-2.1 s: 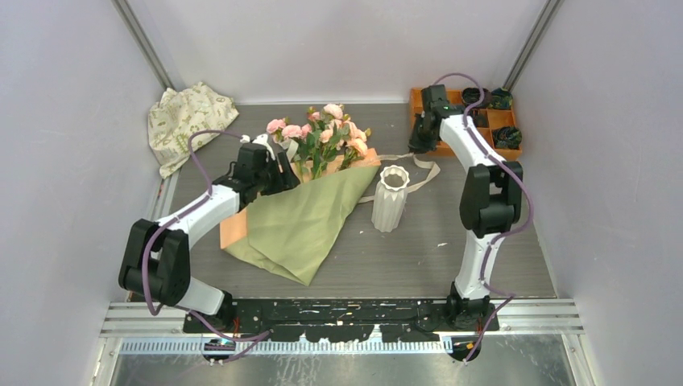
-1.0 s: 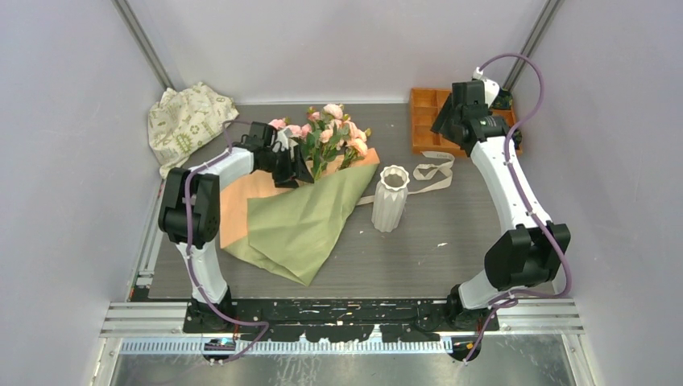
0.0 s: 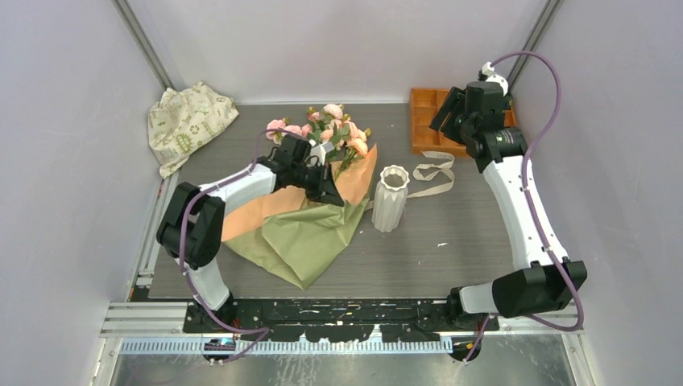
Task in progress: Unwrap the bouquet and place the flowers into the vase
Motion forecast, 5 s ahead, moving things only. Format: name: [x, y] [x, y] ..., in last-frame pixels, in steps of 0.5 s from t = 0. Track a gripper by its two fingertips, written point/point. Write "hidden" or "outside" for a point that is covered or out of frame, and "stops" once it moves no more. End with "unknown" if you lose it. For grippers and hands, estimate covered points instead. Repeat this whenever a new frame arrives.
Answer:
green and orange wrapping paper: [299, 218] [304, 219] [305, 220] [304, 221] [307, 230] [317, 242] [318, 247] [317, 248] [316, 250] [311, 253] [305, 255]
robot's left gripper: [342, 204]/[343, 204] [355, 225]/[356, 224] [344, 227]/[347, 227] [342, 228]/[346, 229] [339, 231]/[342, 232] [310, 209]/[316, 211] [254, 170]/[265, 169] [228, 161]/[242, 159] [231, 161]/[244, 160] [231, 160]/[244, 159] [218, 148]/[232, 147]
robot's right gripper: [434, 120]/[455, 130] [400, 126]/[425, 133] [358, 142]/[382, 143] [330, 162]/[344, 162] [324, 211]/[325, 211] [357, 249]/[358, 249] [339, 232]/[340, 232] [294, 262]/[295, 262] [290, 287]/[292, 286] [270, 285]/[275, 283] [286, 219]/[296, 215]

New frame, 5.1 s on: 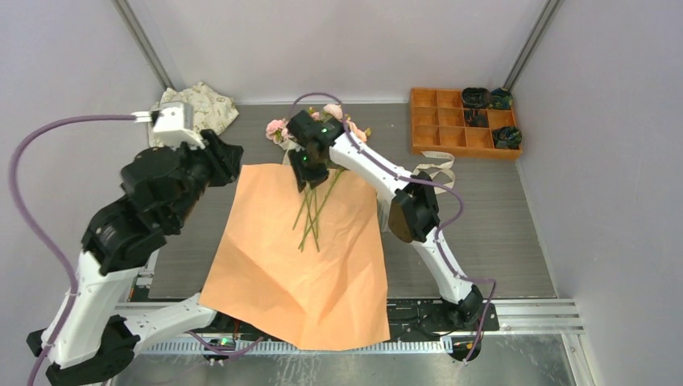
peach flower stem with yellow-green bud: [324, 156] [324, 156] [324, 156] [324, 156] [324, 152] [323, 147] [348, 106] [416, 61] [423, 79] [419, 109] [414, 133]
robot's left gripper: [230, 148]/[244, 147] [280, 166]/[294, 167] [281, 178]/[293, 178] [285, 182]/[296, 183] [286, 185]/[296, 185] [287, 185]/[296, 186] [283, 183]/[294, 183] [300, 184]/[308, 184] [304, 183]/[312, 183] [307, 181]/[313, 180] [303, 179]/[308, 177]
robot's right gripper: [299, 193]/[309, 190] [318, 180]/[328, 179] [317, 179]/[326, 179] [313, 180]/[322, 181] [311, 179]/[316, 180] [314, 177]/[314, 177] [323, 127]/[324, 127] [401, 82]/[402, 82] [406, 93]/[407, 93] [403, 137]/[403, 137] [396, 157]/[412, 155]

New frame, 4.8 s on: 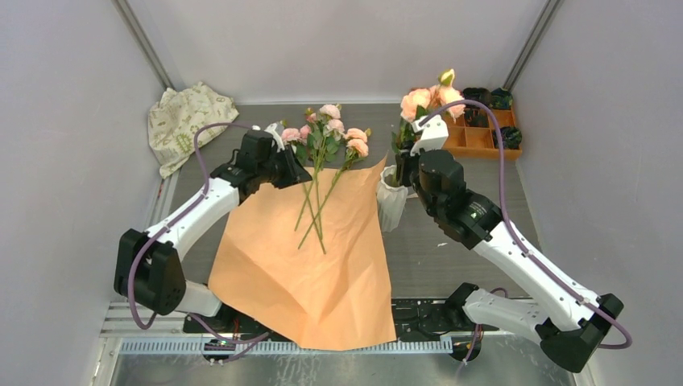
pink double-bloom flower stem: [301, 171] [301, 171] [301, 171] [301, 170] [302, 161] [301, 137] [300, 114] [328, 93] [358, 72] [374, 70] [378, 87]
robot's left gripper: [305, 179]/[310, 177] [294, 172]/[298, 170] [292, 167]/[296, 165] [297, 172]/[300, 170] [295, 166]/[299, 164] [297, 163]/[298, 163] [301, 119]/[301, 118] [312, 87]/[313, 88] [333, 43]/[334, 44] [381, 73]/[382, 75] [382, 96]/[385, 101]
robot's right gripper: [397, 155]/[405, 154] [400, 154]/[437, 153] [398, 158]/[433, 155] [396, 159]/[431, 155] [396, 160]/[431, 156] [395, 160]/[430, 157] [396, 162]/[430, 159] [413, 161]/[448, 161] [428, 163]/[464, 165] [439, 164]/[476, 167] [436, 166]/[472, 169]

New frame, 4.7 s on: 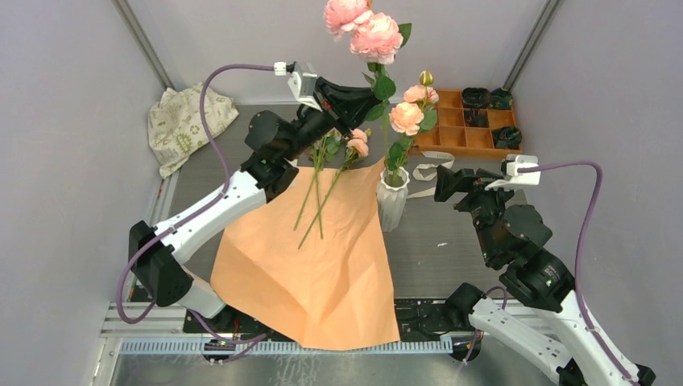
pink double-bloom flower stem: [377, 77] [380, 97] [382, 113] [384, 130] stops
pale pink flower stem with white bud: [318, 155] [318, 155] [318, 155] [318, 155] [318, 155] [318, 155] [318, 155] [318, 155] [318, 155] [306, 155] [295, 163]
pink flower stem with orange bud: [314, 160] [314, 160] [314, 160] [314, 160] [314, 160] [314, 160] [314, 160] [314, 160] [314, 160] [301, 162] [295, 166]
robot's left gripper: [382, 89]/[384, 91] [381, 101]/[389, 109] [383, 124]/[392, 132] [377, 146]/[386, 154] [318, 146]/[330, 154] [216, 156]/[225, 154] [174, 180]/[180, 177] [195, 175]/[202, 172] [201, 174]/[208, 172] stops
robot's right gripper: [438, 165]/[475, 168] [435, 167]/[472, 169] [434, 166]/[471, 168] [422, 166]/[460, 166] [388, 153]/[424, 146] [270, 183]/[301, 158] [273, 191]/[297, 182] [298, 186]/[315, 185] [303, 193]/[315, 193] [309, 192]/[310, 192] [306, 201]/[306, 200]

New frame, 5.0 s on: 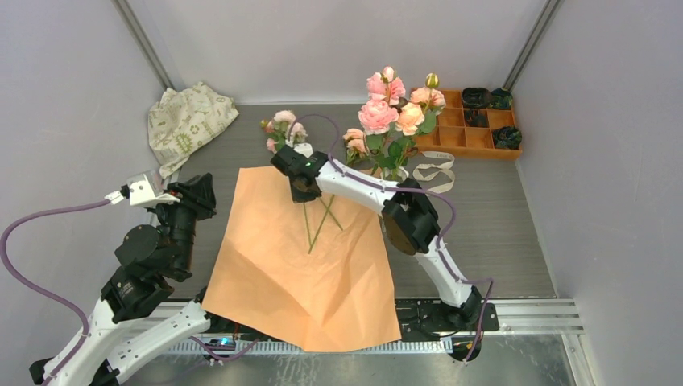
pale pink flower stem with white bud: [295, 163] [278, 137] [335, 70] [378, 73] [412, 80] [409, 95] [419, 112] [409, 139] stops
robot's left gripper: [203, 174]/[210, 172] [205, 174]/[213, 171] [223, 171]/[230, 170] [243, 169]/[250, 168] [251, 169]/[258, 168] [257, 170]/[264, 169] [260, 169]/[267, 168] [262, 170]/[269, 169] [272, 172]/[282, 171] [294, 170]/[299, 168] [305, 164]/[312, 161]
robot's right gripper: [304, 200]/[305, 200] [296, 186]/[296, 186] [343, 147]/[344, 146] [384, 146]/[385, 146] [406, 132]/[407, 132] [400, 148]/[401, 148] [402, 162]/[405, 162] [394, 179]/[409, 179] [397, 184]/[415, 183] [408, 167]/[428, 160] [420, 177]/[443, 170]

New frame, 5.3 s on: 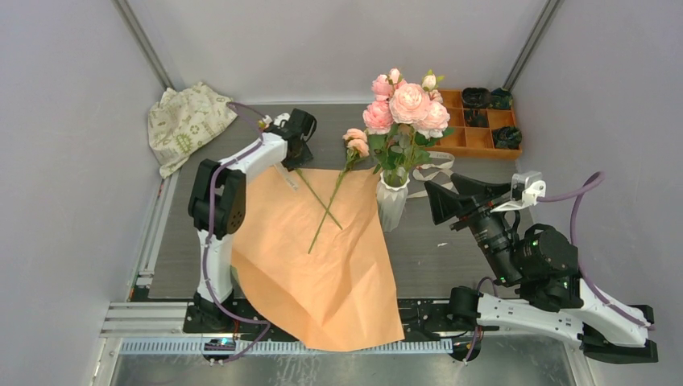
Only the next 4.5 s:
pink flower stem with orange bud: [295, 166] [295, 166] [295, 167] [295, 168] [297, 146] [304, 85] [345, 58] [388, 69] [392, 94] [394, 127]
robot's left gripper: [295, 167]/[304, 162] [282, 162]/[291, 157] [287, 159]/[295, 154] [286, 164]/[290, 161] [287, 161]/[288, 160] [291, 83]/[292, 82] [342, 53]/[343, 53] [391, 62]/[392, 62] [396, 93]/[398, 93] [394, 133]/[398, 135]
robot's right gripper: [423, 180]/[447, 173] [422, 181]/[447, 174] [421, 182]/[447, 175] [421, 183]/[448, 176] [424, 184]/[451, 179] [426, 185]/[454, 181] [449, 185]/[474, 185] stops

